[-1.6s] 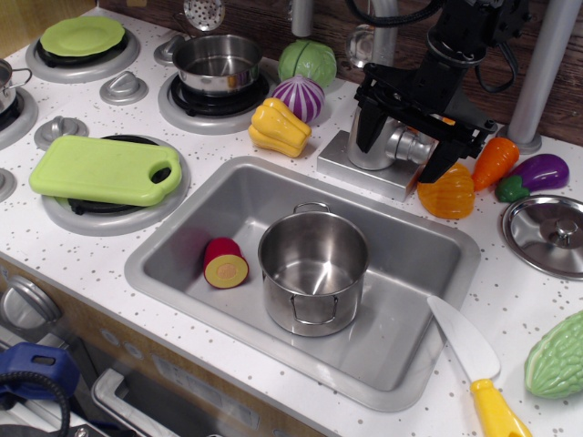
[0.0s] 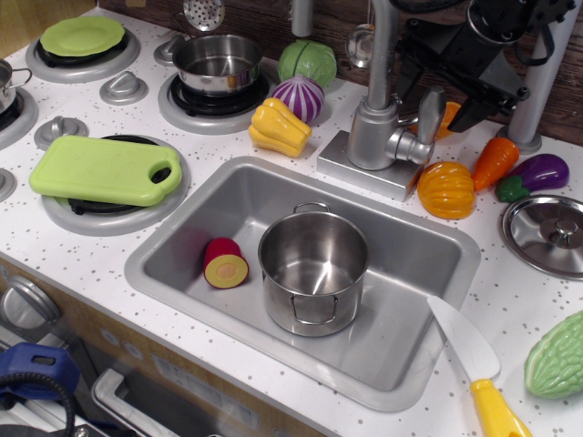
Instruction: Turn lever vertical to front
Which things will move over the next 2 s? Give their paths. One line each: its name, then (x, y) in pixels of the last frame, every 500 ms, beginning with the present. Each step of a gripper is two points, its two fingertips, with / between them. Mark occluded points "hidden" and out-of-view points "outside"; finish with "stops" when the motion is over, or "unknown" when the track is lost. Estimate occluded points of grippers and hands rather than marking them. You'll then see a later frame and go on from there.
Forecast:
silver faucet lever: (427, 123) (427, 123) (424, 127) (418, 144) (409, 173)
black robot gripper: (400, 101)/(454, 131) (404, 115)/(441, 134) (402, 131)/(435, 147) (393, 160)/(427, 173) (383, 183)/(423, 199)

